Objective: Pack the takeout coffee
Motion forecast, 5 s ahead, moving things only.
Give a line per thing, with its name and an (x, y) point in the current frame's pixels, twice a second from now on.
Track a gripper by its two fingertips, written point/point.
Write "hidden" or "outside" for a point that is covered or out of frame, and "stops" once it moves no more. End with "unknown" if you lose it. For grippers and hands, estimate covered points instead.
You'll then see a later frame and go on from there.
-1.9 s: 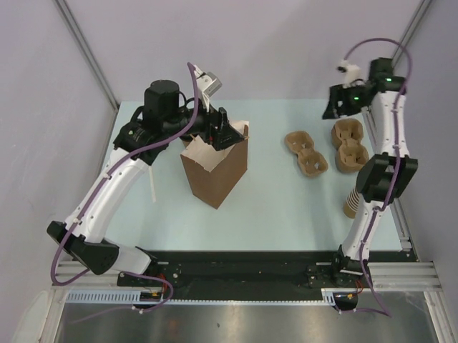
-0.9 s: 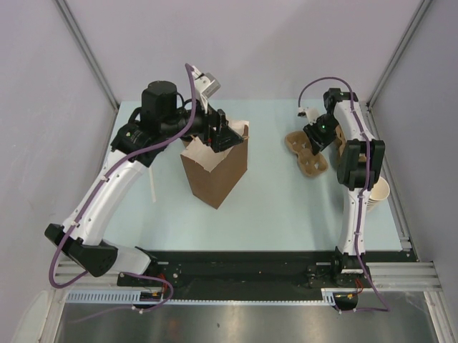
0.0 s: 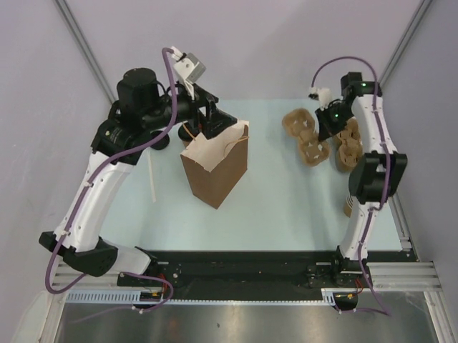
brown pulp cup carrier: (306, 137) (302, 112) (294, 125) (292, 129) (289, 132) (286, 136) (273, 134) (241, 109) (205, 94) (196, 93) (196, 97)
brown paper bag: (215, 164) (215, 164) (215, 164) (215, 164) (215, 164) (215, 164) (215, 164) (215, 164) (215, 164) (215, 164) (229, 170)
robot's left gripper: (219, 100)/(236, 119) (215, 66)/(233, 85) (255, 83)/(268, 104) (262, 98)/(271, 114) (262, 106)/(268, 117) (261, 106)/(266, 115) (258, 109)/(258, 109) (217, 82)/(217, 82) (168, 78)/(168, 78) (158, 80)/(158, 80) (158, 85)/(158, 85)
robot's right gripper: (320, 140)/(320, 140) (321, 123)/(321, 123) (313, 135)/(313, 135) (306, 143)/(306, 143) (308, 142)/(308, 142) (308, 143)/(308, 143) (293, 152)/(313, 128) (319, 83)/(349, 69) (280, 90)/(297, 87) (233, 127)/(246, 111) (242, 136)/(242, 136)

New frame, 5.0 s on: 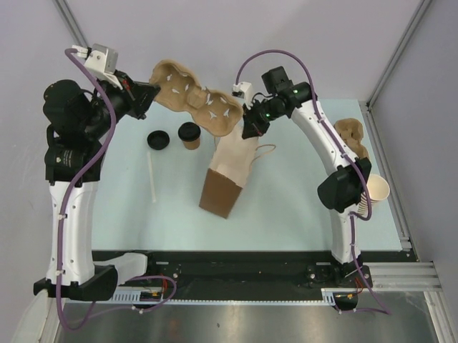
brown pulp cup carrier: (196, 97) (216, 111) (235, 125) (255, 127) (259, 143) (261, 159) (261, 171) (260, 177) (255, 182) (255, 185) (253, 186)
brown paper bag: (230, 170) (245, 174) (260, 178) (262, 179) (262, 179) (263, 179) (263, 179) (264, 179) (258, 179) stops
robot's left gripper: (158, 85)/(158, 85) (164, 88)/(164, 88) (205, 97)/(205, 97) (229, 90)/(229, 90) (236, 107)/(236, 107) (245, 127)/(245, 127) (249, 138)/(249, 138) (253, 151)/(253, 151) (249, 158)/(249, 158) (248, 166)/(248, 166) (245, 158)/(249, 169)
robot's right gripper: (244, 137)/(244, 137) (257, 141)/(257, 141) (258, 143)/(258, 143) (259, 141)/(259, 141) (259, 142)/(259, 142) (262, 142)/(262, 142) (264, 141)/(264, 141) (264, 142)/(264, 142) (261, 144)/(261, 144) stops

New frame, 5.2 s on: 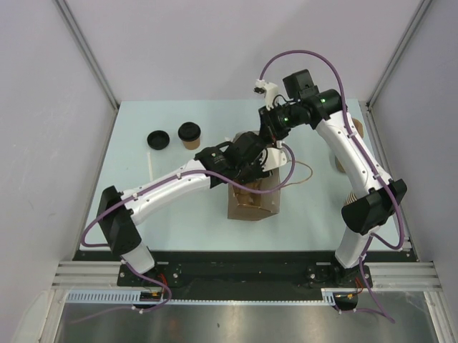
brown pulp cup carrier: (252, 186) (249, 188) (248, 191) (251, 194) stops
brown paper bag: (255, 179) (253, 184) (249, 185) (253, 189) (257, 191) (253, 191) stops
robot's left gripper: (244, 155)/(250, 172) (245, 129)/(258, 154) (208, 114)/(228, 135) (182, 137)/(202, 147) (184, 140)/(204, 149) (177, 135)/(198, 141) (174, 115)/(195, 122) (178, 122)/(197, 128) (179, 127)/(198, 133) stops
robot's right gripper: (258, 144)/(258, 144) (258, 148)/(258, 148) (254, 154)/(265, 147) (264, 156)/(264, 156) (263, 157)/(265, 154) (257, 149)/(267, 134) (255, 149)/(267, 129) (258, 149)/(271, 130) (261, 145)/(275, 127) stops

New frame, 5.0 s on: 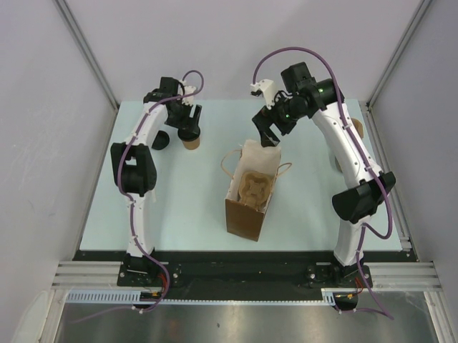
coffee cup with black lid: (190, 136) (186, 137) (183, 140) (183, 153) (183, 158) (182, 158) (182, 158) (181, 158) (181, 159) (182, 159) (190, 124)
robot's left gripper: (181, 128)/(197, 132) (179, 128)/(195, 133) (175, 135)/(191, 141) (175, 147)/(191, 153) (171, 147)/(190, 154) (170, 149)/(190, 156) (170, 150)/(189, 155) (169, 149)/(189, 154) (170, 150)/(189, 155) (172, 150)/(188, 155) (170, 113)/(188, 120)
robot's right gripper: (263, 145)/(278, 127) (262, 145)/(276, 128) (260, 146)/(274, 130) (257, 149)/(271, 133) (257, 150)/(271, 133) (258, 152)/(271, 135) (258, 153)/(272, 136) (258, 153)/(272, 136) (258, 153)/(272, 136) (258, 153)/(272, 137) (260, 152)/(269, 141)

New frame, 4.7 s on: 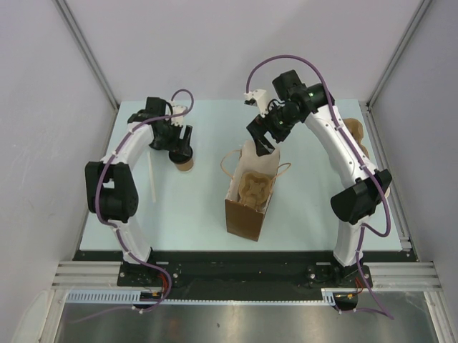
coffee cup with black lid: (182, 159) (195, 104) (241, 122) (244, 145) (190, 103) (186, 172) (186, 178) (186, 177) (187, 173) (210, 94) (258, 140)
robot's left gripper: (172, 150)/(189, 154) (175, 91)/(193, 100) (232, 108)/(241, 132) (238, 131)/(245, 154) (173, 89)/(192, 105) (177, 162)/(193, 170) (177, 168)/(193, 176) (177, 168)/(193, 176) (176, 168)/(191, 175) (186, 69)/(205, 86) (248, 126)/(256, 152)
robot's right gripper: (258, 154)/(272, 138) (261, 148)/(262, 145) (259, 148)/(259, 148) (260, 149)/(260, 149) (264, 151)/(264, 151) (264, 150)/(264, 150) (265, 150)/(265, 150) (265, 150)/(265, 150) (265, 150)/(265, 150) (268, 148)/(268, 148) (269, 147)/(269, 147)

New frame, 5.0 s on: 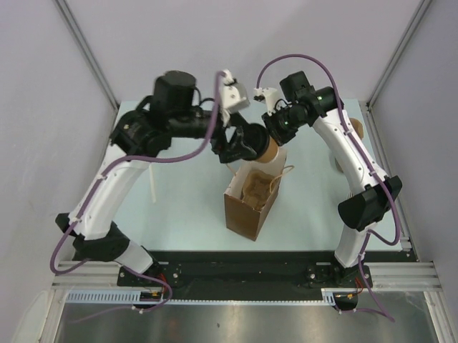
brown pulp cup carrier: (253, 194) (253, 195) (249, 201) (249, 201) (244, 198) (233, 190) (234, 179) (231, 183) stops
brown paper bag: (254, 190) (254, 191) (248, 197) (250, 197) (244, 193) (231, 183) (231, 175) (229, 179) (227, 181) (225, 179) (228, 182)
coffee cup with black lid: (260, 144) (249, 174) (244, 172) (241, 175) (238, 176) (233, 175) (225, 179) hidden hidden hidden hidden
robot's left gripper: (248, 126)/(256, 152) (245, 158)/(252, 180) (241, 156)/(245, 179) (240, 159)/(241, 184) (237, 164)/(239, 187) (231, 156)/(236, 180) (223, 167)/(229, 190) (230, 165)/(235, 189) (238, 171)/(242, 194) (234, 169)/(238, 192) (228, 168)/(232, 190)
robot's right gripper: (269, 147)/(269, 147) (270, 148)/(270, 148) (268, 154)/(281, 143) (258, 153)/(266, 136) (254, 167)/(256, 157) (250, 157)/(250, 157) (250, 162)/(250, 162) (243, 163)/(243, 163) (242, 164)/(242, 164) stops

